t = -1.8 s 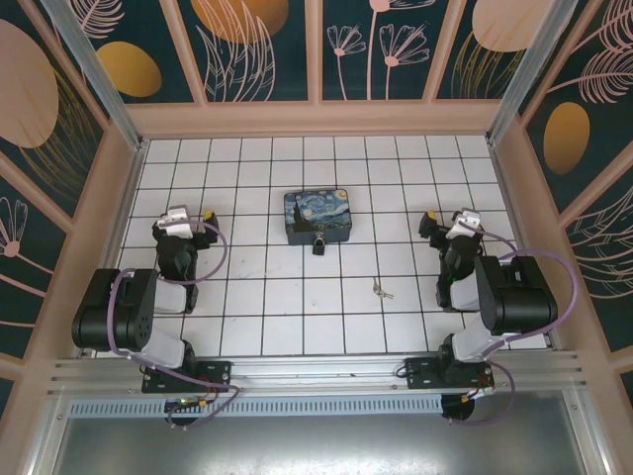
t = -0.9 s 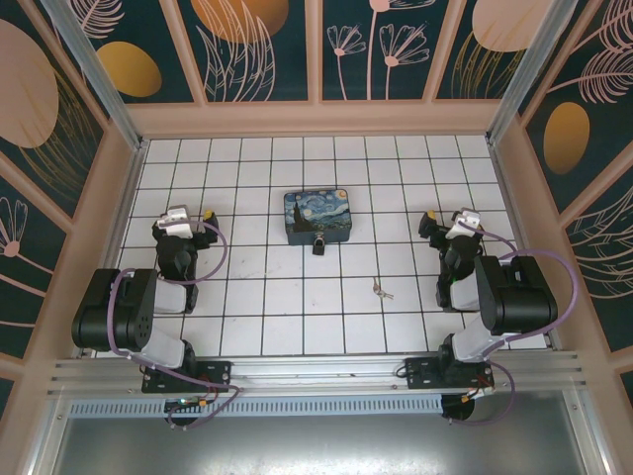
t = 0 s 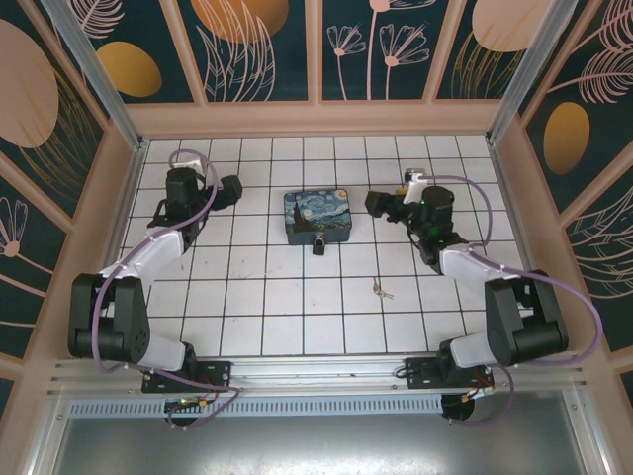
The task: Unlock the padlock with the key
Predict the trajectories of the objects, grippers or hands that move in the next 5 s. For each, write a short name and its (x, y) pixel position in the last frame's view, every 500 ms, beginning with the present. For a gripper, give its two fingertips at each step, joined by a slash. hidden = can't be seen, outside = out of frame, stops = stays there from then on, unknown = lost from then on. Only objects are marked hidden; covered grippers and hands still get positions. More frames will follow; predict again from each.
silver keys on a ring: (381, 291) (381, 291) hidden hidden hidden hidden (379, 290) (371, 284) (354, 274) (343, 270) (340, 271)
robot's left gripper: (202, 189)/(233, 180) (245, 227)/(274, 223) (288, 265)/(318, 266) (297, 269)/(326, 267) (298, 269)/(327, 267) (298, 269)/(327, 267) (298, 268)/(327, 266) (307, 270)/(333, 270) (328, 254)/(340, 254) (333, 263)/(339, 262) (335, 263)/(339, 263)
robot's right gripper: (370, 192)/(396, 191) (369, 231)/(383, 235) (379, 281)/(390, 286) (376, 283)/(385, 287) (373, 283)/(380, 286) (374, 284)/(379, 286) (374, 281)/(375, 282) (371, 280)/(371, 280) (355, 272)/(355, 272) (343, 267)/(344, 267) (341, 268)/(341, 268)

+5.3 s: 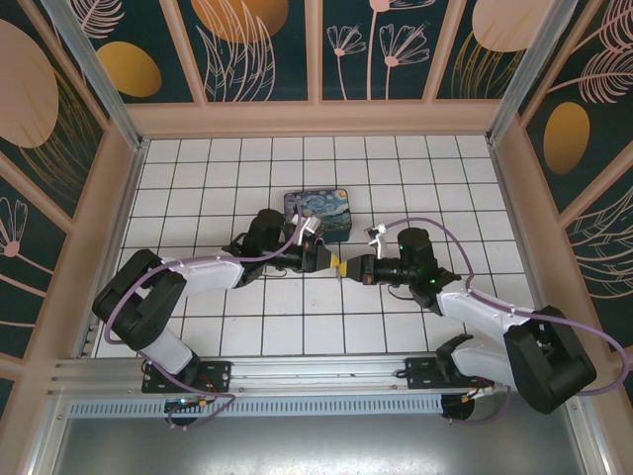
silver keys on a ring: (339, 271) (337, 274) (334, 265) (330, 253) (325, 248) (323, 248) (322, 246) (322, 246) (337, 246) (370, 237) (368, 242)
robot's left gripper: (336, 262)/(338, 262) (337, 262)/(337, 262) (332, 256)/(332, 256) (326, 239)/(326, 239) (324, 238)/(324, 238) (322, 236)/(322, 236) (321, 235)/(321, 235) (320, 235)/(320, 234) (298, 230)/(311, 222) (297, 253)/(320, 253) (305, 249)/(326, 250)
robot's right gripper: (340, 268)/(340, 268) (339, 268)/(339, 268) (339, 258)/(345, 259) (335, 246)/(340, 248) (327, 246)/(329, 247) (327, 244)/(328, 245) (327, 242)/(327, 243) (326, 242)/(326, 242) (337, 244)/(337, 244) (373, 236)/(373, 236) (372, 240)/(372, 241)

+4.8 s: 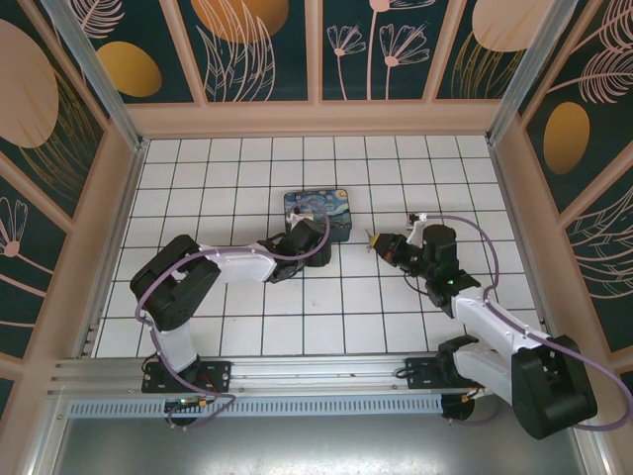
blue painted tin box: (318, 217) (318, 217) (318, 217) (317, 217) (326, 202) (318, 233) (312, 221) (306, 236) (305, 248) (304, 257) (304, 257)
silver keys on a ring: (369, 241) (367, 243) (367, 242) (368, 242) (371, 228) (370, 226) (367, 230) (365, 229) (363, 229) (358, 230) (355, 242)
robot's left gripper: (301, 248)/(324, 248) (312, 247)/(326, 248) (313, 247)/(322, 248) (308, 247)/(317, 249) (313, 226)/(323, 227) (303, 250)/(312, 252) (297, 235)/(308, 238) (293, 249)/(305, 252) (293, 261)/(307, 262) (289, 238)/(314, 239) (236, 237)/(257, 234)
robot's right gripper: (373, 239)/(373, 239) (371, 240)/(371, 241) (371, 239)/(371, 239) (371, 239)/(371, 239) (373, 225)/(373, 225) (373, 223)/(373, 223) (371, 227)/(371, 227) (368, 227)/(368, 227) (365, 229)/(365, 229) (362, 228)/(362, 228) (356, 243)/(356, 243)

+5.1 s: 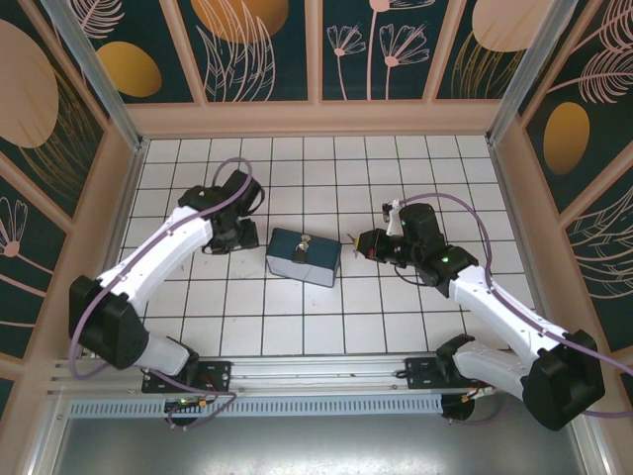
blue painted tin box: (304, 257) (304, 257) (315, 261) (344, 267) (344, 267) (344, 267) (344, 266) (344, 261) (343, 254) stops
small black padlock: (301, 252) (301, 252) (314, 257) (346, 264) (346, 264) (346, 264) (346, 263) (347, 257) (347, 250) stops
silver keys on a ring: (354, 244) (354, 244) (366, 238) (385, 239) (391, 256) (365, 282) (354, 285) (359, 275) (365, 270) (364, 273) (361, 275)
robot's left gripper: (228, 246)/(249, 242) (233, 258)/(252, 252) (259, 259)/(274, 255) (289, 262)/(302, 261) (295, 188)/(311, 188) (321, 203)/(337, 204) (317, 224)/(333, 226) (315, 228)/(331, 229) (314, 218)/(331, 219) (319, 221)/(340, 225) (319, 226)/(343, 235)
robot's right gripper: (357, 242)/(357, 242) (358, 242)/(358, 242) (370, 236)/(370, 237) (387, 237)/(387, 237) (394, 257)/(394, 257) (363, 293)/(363, 293) (355, 287)/(355, 287) (363, 273)/(364, 273) (366, 263)/(366, 263) (368, 274)/(368, 274) (362, 273)/(363, 273)

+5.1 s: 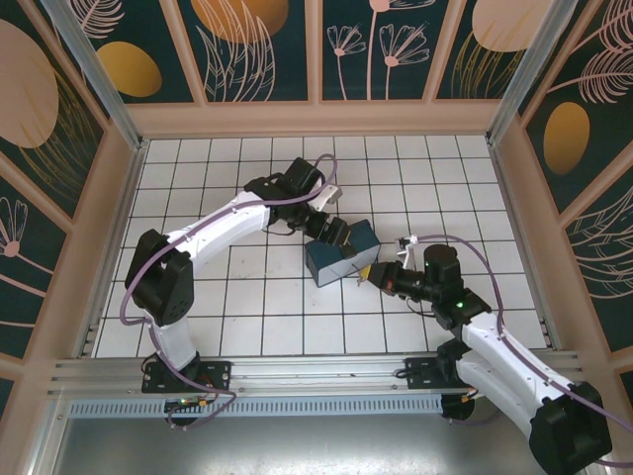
silver keys on a ring: (360, 275) (360, 273) (358, 270) (359, 270) (359, 269) (359, 268) stops
robot's left gripper: (319, 227)/(344, 237) (321, 230)/(346, 243) (322, 235)/(347, 248) (322, 236)/(347, 249) (323, 237)/(347, 249) (323, 237)/(348, 249) (324, 238)/(347, 248) (323, 240)/(347, 248) (323, 240)/(346, 245) stops
robot's right gripper: (362, 272)/(362, 272) (362, 271)/(363, 271) (362, 268)/(362, 268) (363, 268)/(363, 268) (362, 266)/(362, 266) (362, 265)/(362, 265) stops

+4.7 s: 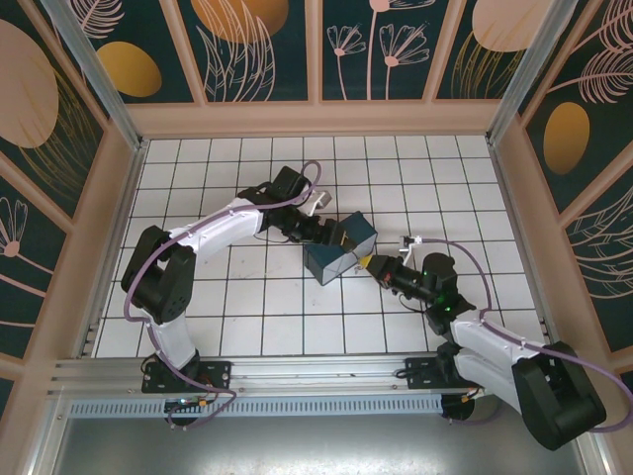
robot's left gripper: (319, 239)/(341, 241) (317, 239)/(341, 240) (318, 231)/(344, 236) (322, 237)/(348, 245) (323, 238)/(347, 245) (322, 237)/(346, 243) (325, 219)/(351, 226) (327, 229)/(352, 239) (327, 229)/(352, 239) (324, 236)/(348, 245) (325, 237)/(349, 245)

